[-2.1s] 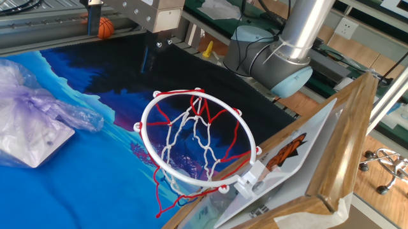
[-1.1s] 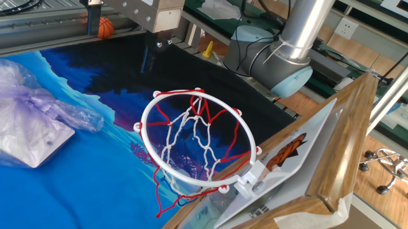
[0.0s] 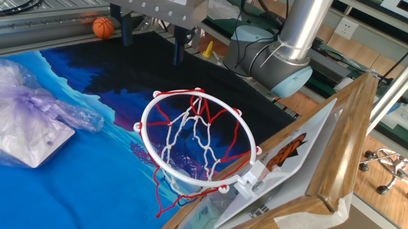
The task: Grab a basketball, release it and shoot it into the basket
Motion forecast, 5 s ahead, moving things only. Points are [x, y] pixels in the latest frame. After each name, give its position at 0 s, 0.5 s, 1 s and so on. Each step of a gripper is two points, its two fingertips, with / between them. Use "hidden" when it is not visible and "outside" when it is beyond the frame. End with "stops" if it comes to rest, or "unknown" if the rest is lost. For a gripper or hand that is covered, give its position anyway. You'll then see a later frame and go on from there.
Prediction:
black two-finger gripper: [127, 45]/[177, 64] [137, 48]/[172, 61] [146, 52]/[164, 58] [153, 54]/[158, 55] stops

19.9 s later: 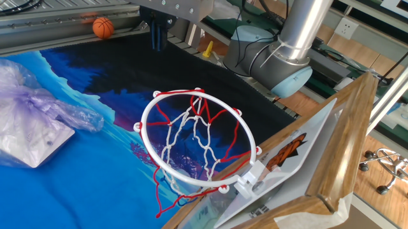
black two-finger gripper: [156, 50]/[161, 52] [156, 50]/[161, 51] [157, 48]/[162, 49] [160, 49]/[165, 50] [151, 38]/[156, 40] [146, 34]/[151, 35] [146, 27]/[151, 29] [147, 24]/[152, 25] [150, 30]/[156, 31] outside outside

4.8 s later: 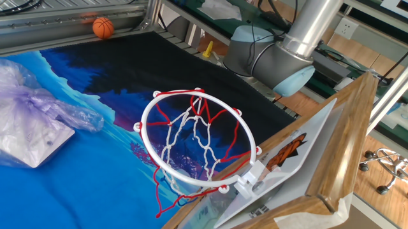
black two-finger gripper: outside outside outside [112, 28]/[117, 29] [116, 37]/[121, 38] [115, 41]/[120, 43] [83, 51]/[103, 53] [82, 49]/[104, 51] [86, 47]/[108, 49] [88, 45]/[111, 46] [86, 33]/[117, 32]

